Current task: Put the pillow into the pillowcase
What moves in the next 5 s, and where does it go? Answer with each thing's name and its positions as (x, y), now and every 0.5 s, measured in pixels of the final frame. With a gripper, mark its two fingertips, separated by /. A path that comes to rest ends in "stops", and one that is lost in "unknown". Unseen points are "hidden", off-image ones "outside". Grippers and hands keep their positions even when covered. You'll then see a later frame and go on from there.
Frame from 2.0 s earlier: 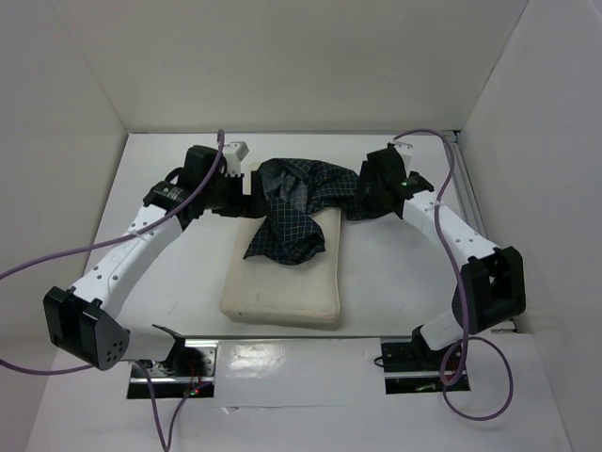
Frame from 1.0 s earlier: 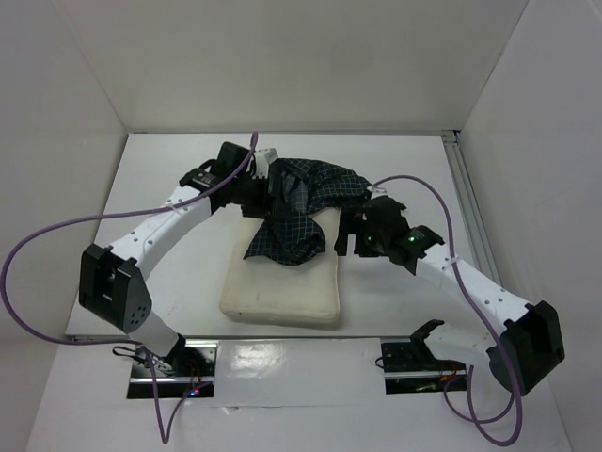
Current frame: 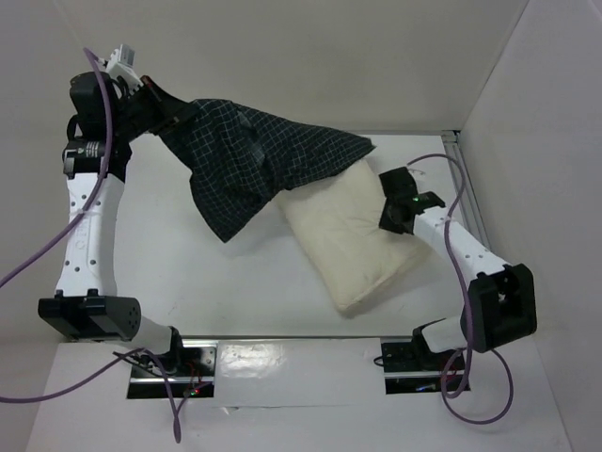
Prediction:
cream pillow: (350, 229) (364, 225) (369, 224) stops
dark checked pillowcase: (254, 156) (251, 164) (250, 173) (250, 182) (251, 192) (248, 191) (243, 182) (247, 174) (263, 154) (315, 202) (318, 207)
robot's left gripper: (198, 107)/(198, 107) (205, 115)/(205, 115) (203, 122)/(203, 122) (170, 99)/(170, 99) (200, 165)/(200, 165) (236, 178)/(236, 178) (232, 156)/(232, 156) (222, 151)/(222, 151) (224, 127)/(224, 127) (279, 214)/(289, 209) (227, 235)/(252, 226)
robot's right gripper: (390, 228)/(390, 228) (354, 197)/(385, 205) (304, 172)/(325, 184) (254, 132)/(254, 132) (254, 129)/(259, 131) (279, 181)/(305, 182) (242, 251)/(268, 233) (253, 226)/(253, 226) (319, 100)/(319, 100) (407, 177)/(439, 183) (379, 206)/(410, 215)

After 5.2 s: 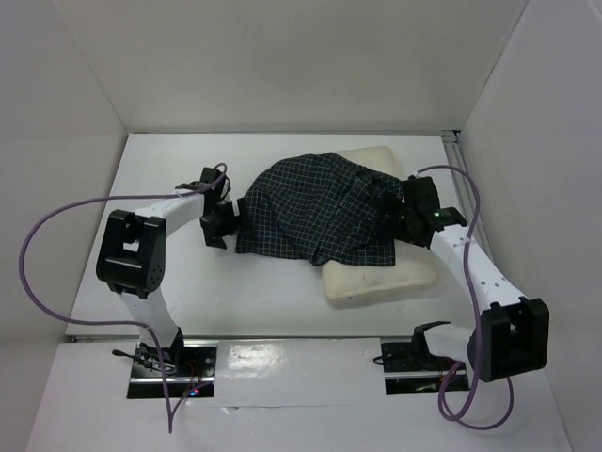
cream pillow: (369, 224) (369, 224) (369, 224) (369, 224) (376, 219) (402, 204) (413, 206) (410, 214) (391, 234) (379, 245) (381, 245)
dark checked pillowcase: (320, 210) (307, 189) (242, 161) (234, 195) (233, 226) (228, 224) stops
robot's left gripper: (227, 246)/(252, 237) (250, 220)/(250, 220) (156, 111)/(156, 111) (146, 199)/(170, 183) (216, 199)/(238, 195) (228, 204)/(250, 202) (227, 211)/(250, 210) (230, 204)/(252, 203) (217, 239)/(239, 240) (228, 229)/(240, 230) (228, 225)/(241, 226)
robot's right gripper: (374, 229)/(403, 238) (369, 204)/(369, 204) (319, 151)/(319, 151) (291, 238)/(319, 238) (336, 249)/(351, 249) (368, 198)/(397, 206) (336, 173)/(361, 174) (360, 194)/(360, 194) (328, 247)/(328, 247) (329, 248)/(329, 248) (333, 250)/(333, 250)

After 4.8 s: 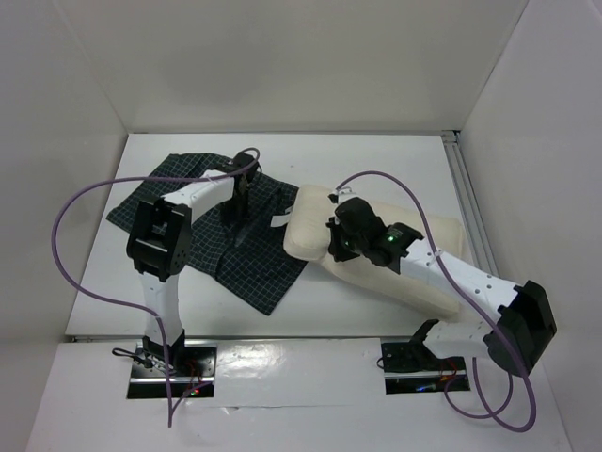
cream pillow: (380, 245) (381, 246) (382, 246) (381, 248) (380, 248) (356, 253) (336, 251) (328, 241) (329, 237) stops
dark checked pillowcase: (226, 223) (226, 223) (226, 223) (227, 222) (228, 219) (229, 218) (226, 217) (226, 213) (228, 211) stops
robot's left gripper: (229, 225)/(238, 225) (231, 228)/(243, 229) (236, 221)/(236, 221) (241, 203)/(241, 203) (242, 196)/(242, 196) (242, 194)/(242, 194) (235, 195)/(235, 195) (237, 199)/(237, 199) (235, 206)/(235, 206) (231, 206)/(231, 206) (229, 214)/(229, 214)
robot's right gripper: (332, 249)/(332, 249) (334, 250)/(334, 250) (336, 250)/(336, 250) (312, 243)/(343, 236) (316, 233)/(316, 233) (290, 234)/(290, 234) (268, 229)/(268, 229) (268, 206)/(268, 206) (274, 200)/(274, 200) (272, 198)/(272, 198) (272, 194)/(272, 194)

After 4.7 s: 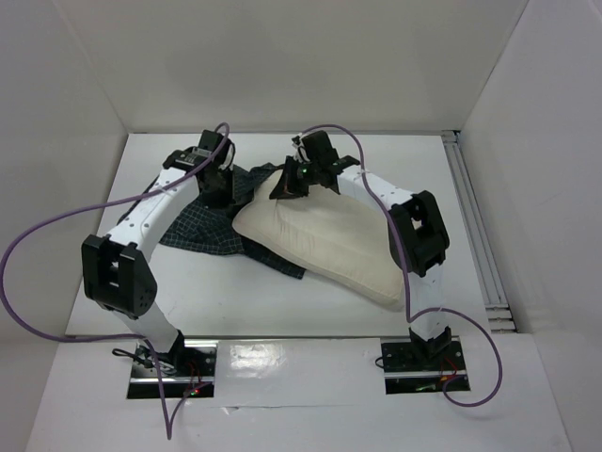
cream pillow: (328, 235) (326, 233) (325, 231) (325, 231) (323, 228) (319, 234) (314, 241) (289, 259) stops
dark checked pillowcase: (227, 211) (227, 206) (227, 202) (228, 199) (234, 202) (227, 205) (220, 208) (196, 216) (192, 218) stops
robot's left gripper: (229, 210)/(229, 210) (230, 210)/(230, 210) (229, 199)/(229, 199) (231, 207)/(231, 207) (266, 200)/(266, 200) (264, 191)/(264, 191) (257, 189)/(276, 189) (252, 189)/(270, 189) (248, 215)/(271, 207) (252, 206)/(275, 198) (260, 207)/(268, 205)
robot's right gripper: (272, 196)/(272, 196) (273, 192)/(273, 192) (274, 195)/(274, 195) (272, 198)/(272, 198) (264, 196)/(271, 199) (331, 170)/(358, 178) (337, 202)/(337, 202) (303, 207)/(325, 213) (296, 189)/(320, 187) (295, 186)/(296, 186) (299, 202)/(299, 202)

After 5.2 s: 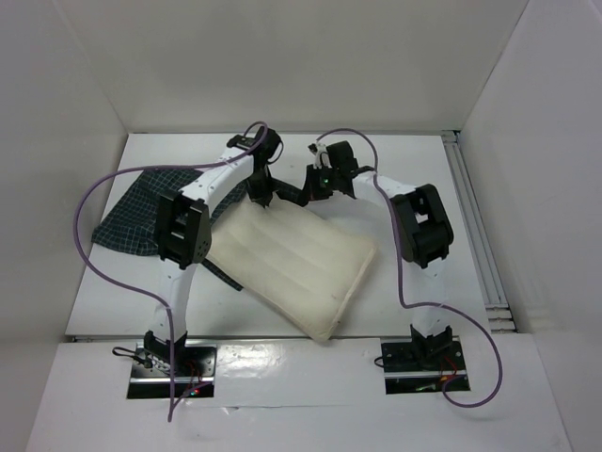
cream pillow: (285, 261) (272, 264) (249, 270) (255, 269) (262, 269) (266, 268) (274, 266) (293, 261) (302, 259) (306, 251) (313, 242)
dark checked pillowcase: (191, 218) (206, 204) (238, 183) (239, 183) (241, 183) (242, 183) (252, 183) (276, 185) (285, 186) (289, 184) (289, 180)
robot's left gripper: (265, 206)/(265, 206) (259, 203)/(259, 203) (260, 197)/(260, 197) (264, 196)/(282, 192) (195, 169)/(205, 161) (165, 213)/(175, 199) (182, 221)/(190, 208) (227, 228)/(234, 219) (234, 219)/(243, 211) (251, 218)/(251, 218) (253, 222)/(253, 222)
robot's right gripper: (300, 199)/(300, 199) (305, 219)/(305, 219) (316, 250)/(316, 250) (320, 238)/(344, 233) (264, 229)/(291, 215) (204, 237)/(229, 221) (246, 219)/(246, 219) (256, 216)/(256, 216) (261, 218)/(261, 218) (266, 214)/(266, 214) (277, 196)/(277, 196)

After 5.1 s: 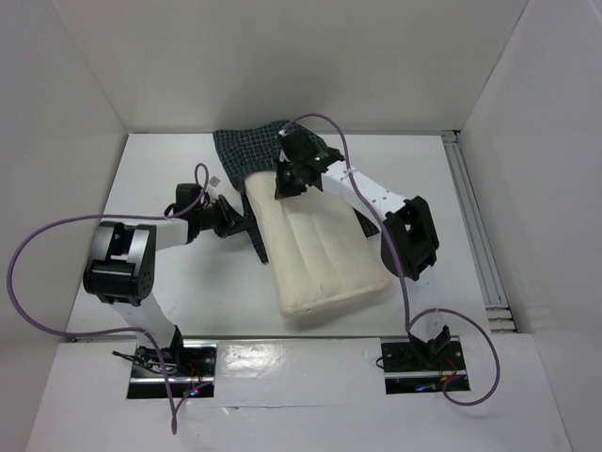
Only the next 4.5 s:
cream pillow: (315, 240) (311, 237) (319, 245) (319, 245) (319, 245) (319, 245) (326, 244) (330, 238) stops
dark checked pillowcase: (288, 179) (268, 178) (269, 175) (269, 175) (269, 175) (269, 175) (272, 179) stops
robot's left gripper: (252, 225)/(252, 225) (246, 228)/(246, 228) (216, 226)/(235, 215) (219, 199)/(244, 193) (230, 196)/(248, 194) (241, 190)/(241, 190) (260, 200)/(260, 200) (261, 211)/(261, 211) (221, 237)/(245, 229) (237, 244)/(259, 237)
robot's right gripper: (278, 196)/(278, 196) (270, 198)/(270, 198) (279, 212)/(279, 212) (278, 211)/(278, 211) (277, 211)/(277, 211) (277, 211)/(277, 211) (281, 202)/(281, 202) (282, 195)/(282, 195) (281, 189)/(281, 189) (281, 189)/(281, 189)

